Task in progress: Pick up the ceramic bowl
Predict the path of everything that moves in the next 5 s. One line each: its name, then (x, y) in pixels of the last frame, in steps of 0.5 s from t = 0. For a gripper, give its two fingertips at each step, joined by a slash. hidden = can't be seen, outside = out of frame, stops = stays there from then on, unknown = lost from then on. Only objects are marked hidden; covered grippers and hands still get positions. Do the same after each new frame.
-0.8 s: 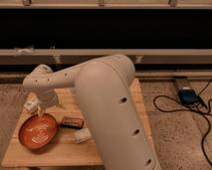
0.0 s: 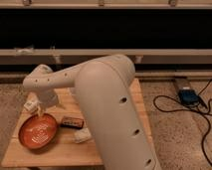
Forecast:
orange ceramic bowl: (38, 131) (38, 131) (38, 131) (38, 131) (38, 131) (38, 131) (38, 131) (38, 131) (38, 131) (38, 131) (35, 127)
robot's right gripper: (42, 117)/(65, 109) (42, 117)/(65, 109) (42, 117)/(65, 109) (42, 117)/(65, 109) (42, 117)/(65, 109) (33, 119)/(54, 106) (34, 122)/(53, 108) (40, 124)/(58, 110) (40, 126)/(57, 113) (49, 121)/(54, 118) (49, 116)/(51, 115)

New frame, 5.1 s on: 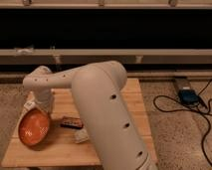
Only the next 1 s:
orange ceramic bowl: (34, 127) (33, 125) (32, 122)
robot's right gripper: (48, 115)/(49, 114) (46, 113)/(48, 112) (46, 110)/(47, 110)

